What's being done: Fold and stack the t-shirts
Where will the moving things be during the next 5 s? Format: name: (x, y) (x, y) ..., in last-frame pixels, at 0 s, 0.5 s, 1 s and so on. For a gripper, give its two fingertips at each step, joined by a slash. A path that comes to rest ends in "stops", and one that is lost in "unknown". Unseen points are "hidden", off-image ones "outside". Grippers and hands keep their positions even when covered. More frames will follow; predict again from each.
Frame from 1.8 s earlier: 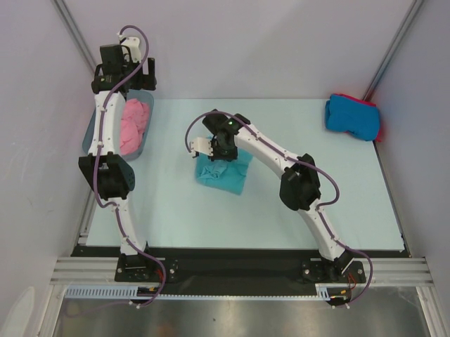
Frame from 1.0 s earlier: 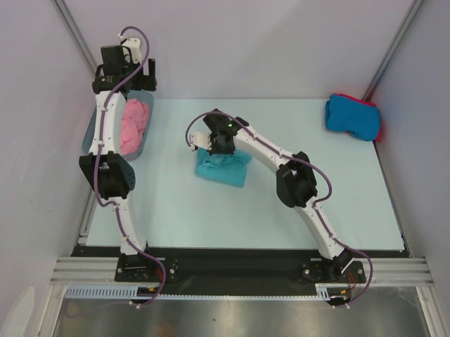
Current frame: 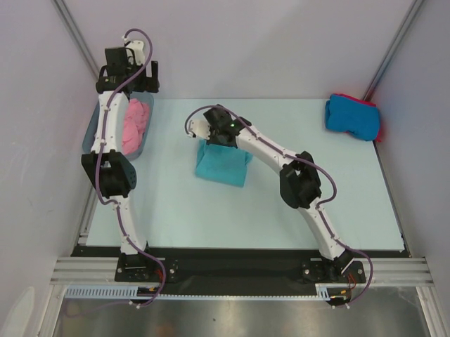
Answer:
robot's left gripper: (136, 82)/(159, 85) (136, 85)/(159, 88) (136, 87)/(159, 90) (136, 87)/(159, 90) (135, 87)/(158, 90) (124, 87)/(147, 89) (117, 90)/(142, 91) (123, 91)/(146, 94) (180, 109)/(195, 125) (187, 110)/(199, 128) (200, 112)/(214, 124)
robot's right gripper: (225, 138)/(225, 138) (224, 157)/(224, 157) (224, 152)/(224, 152) (226, 148)/(226, 148) (226, 145)/(226, 145) (214, 132)/(214, 132) (217, 137)/(217, 137) (221, 131)/(221, 131) (272, 113)/(272, 113) (280, 130)/(280, 130) (255, 135)/(255, 135)

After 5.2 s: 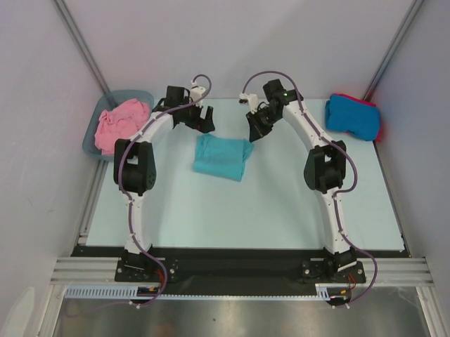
robot's left gripper: (200, 122)/(215, 129) (214, 130)/(214, 130) (215, 136)/(215, 136) (209, 141)/(209, 141) (204, 140)/(204, 140) (196, 137)/(206, 144) (197, 137)/(203, 140) (204, 142)/(209, 144) (204, 143)/(210, 146) (206, 142)/(209, 143) (207, 141)/(207, 141)
robot's right gripper: (251, 141)/(251, 141) (242, 142)/(242, 142) (238, 148)/(238, 148) (239, 150)/(239, 150) (238, 150)/(238, 150) (238, 150)/(238, 150) (237, 151)/(237, 151) stops

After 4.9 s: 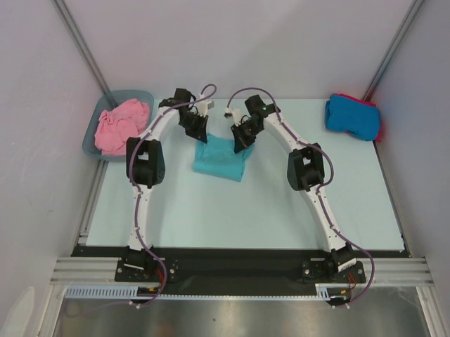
robot's left gripper: (207, 142)/(207, 142) (204, 135)/(205, 135) (198, 134)/(204, 138) (200, 143)/(209, 149) (205, 146)/(207, 147) (203, 145)/(203, 145) (188, 137)/(204, 146) (171, 128)/(189, 136) (126, 119)/(148, 123) stops
robot's right gripper: (235, 152)/(235, 152) (235, 154)/(235, 154) (235, 155)/(235, 155) (235, 155)/(235, 155) (235, 155)/(235, 155) (235, 155)/(235, 155) (234, 155)/(234, 155) (233, 152)/(235, 149) (220, 171)/(222, 157) (221, 180)/(218, 160) (219, 175)/(217, 155)

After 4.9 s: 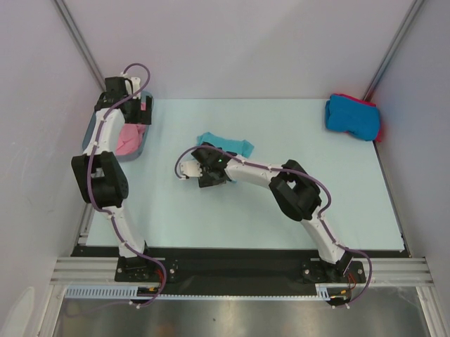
teal folded t-shirt: (221, 157) (222, 154) (230, 150) (250, 144) (250, 144) (250, 144) (250, 144) (250, 146) stops
robot's left gripper: (127, 120)/(150, 121) (124, 119)/(146, 120) (120, 110)/(143, 111) (119, 110)/(143, 111) (117, 110)/(141, 112) (118, 113)/(142, 116) (119, 113)/(142, 116) stops
robot's right gripper: (219, 176)/(216, 155) (223, 170)/(223, 159) (234, 160)/(234, 159) (252, 154)/(252, 153) (242, 152)/(242, 150) (250, 151)/(250, 151) (245, 151)/(245, 151) (247, 155)/(247, 155) (254, 159)/(254, 159) (253, 146)/(253, 146) (265, 170)/(265, 170)

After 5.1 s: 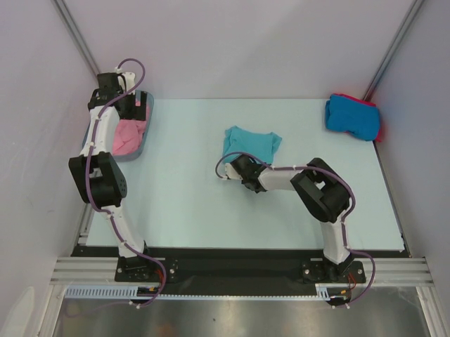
robot's left gripper: (122, 115)/(144, 117) (122, 114)/(144, 116) (123, 116)/(146, 118) (121, 117)/(144, 119) (121, 116)/(144, 118) (120, 115)/(143, 117) (119, 115)/(143, 117) (118, 113)/(142, 115) (116, 110)/(140, 113) (113, 107)/(137, 111) (113, 108)/(137, 111)
robot's right gripper: (264, 169)/(264, 169) (252, 140)/(252, 140) (237, 163)/(237, 163) (238, 160)/(238, 160) (261, 151)/(261, 151) (256, 145)/(256, 145) (241, 133)/(243, 128) (243, 168)/(250, 148) (244, 177)/(251, 156) (245, 169)/(252, 150) (249, 163)/(250, 160)

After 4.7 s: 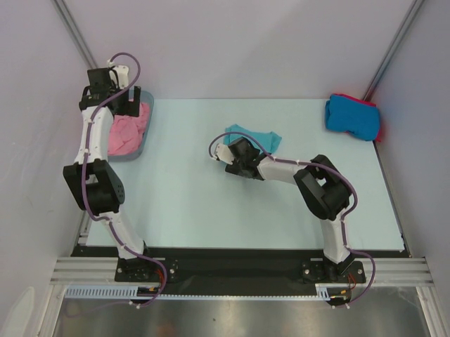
teal folded t-shirt: (250, 150) (250, 147) (266, 138) (295, 108) (327, 83) (352, 84) (364, 88) (368, 78) (355, 105) (348, 117) (347, 119)
robot's right gripper: (246, 168)/(252, 153) (250, 161)/(250, 161) (271, 136)/(271, 136) (301, 96)/(301, 96) (326, 58)/(326, 58) (349, 51)/(349, 51) (369, 71)/(369, 70) (372, 57)/(372, 57) (347, 119)/(348, 119) (342, 134)/(349, 122) (341, 155)/(353, 137)

